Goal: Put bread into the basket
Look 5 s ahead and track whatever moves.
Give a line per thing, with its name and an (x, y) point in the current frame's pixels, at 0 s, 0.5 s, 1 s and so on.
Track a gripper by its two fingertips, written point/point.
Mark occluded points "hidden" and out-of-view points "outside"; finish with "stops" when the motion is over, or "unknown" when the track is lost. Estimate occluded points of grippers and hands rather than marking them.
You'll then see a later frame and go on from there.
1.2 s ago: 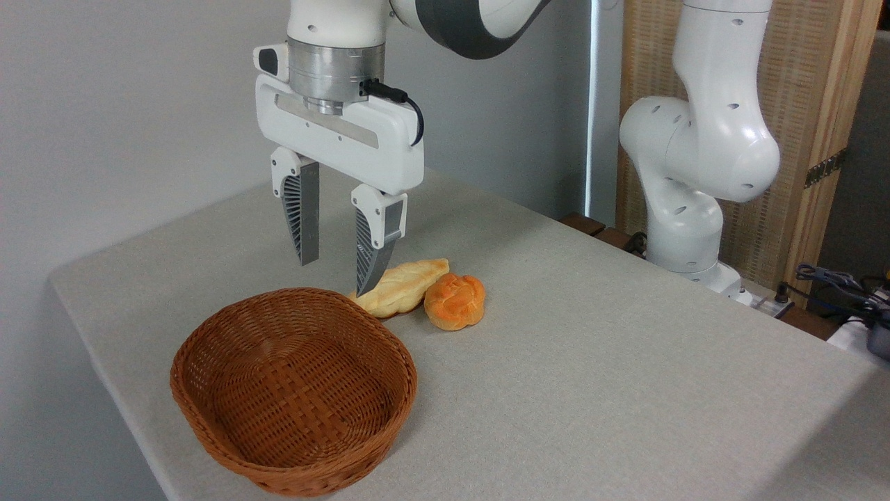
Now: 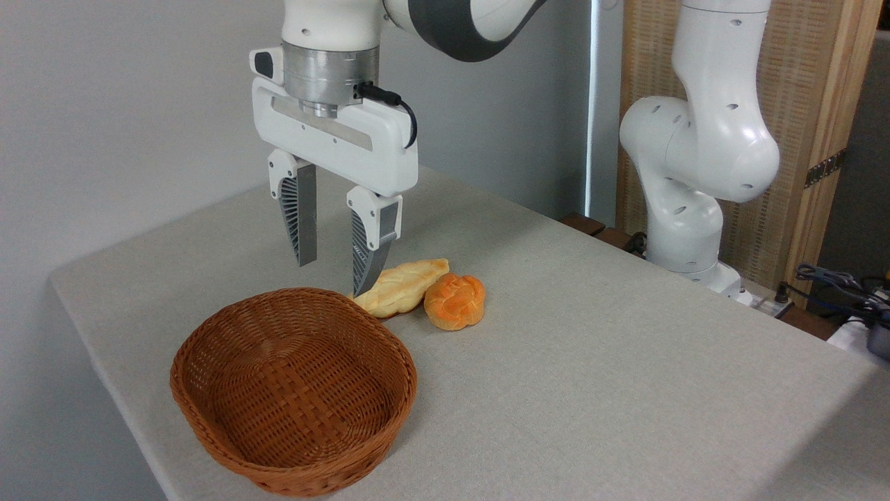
long pale braided bread: (398, 288) (398, 288) (398, 288) (398, 288) (398, 288) (394, 278) (388, 260) (328, 256) (272, 292) (256, 317) (256, 336)
robot gripper: (303, 264)/(357, 295) (340, 266)/(380, 295) (373, 274)/(404, 302) (378, 279)/(407, 306) (380, 282)/(408, 307) (379, 271)/(403, 292) (377, 250)/(396, 269) (320, 247)/(340, 265) (265, 281)/(287, 303) (247, 306)/(272, 334) (240, 315)/(271, 348)

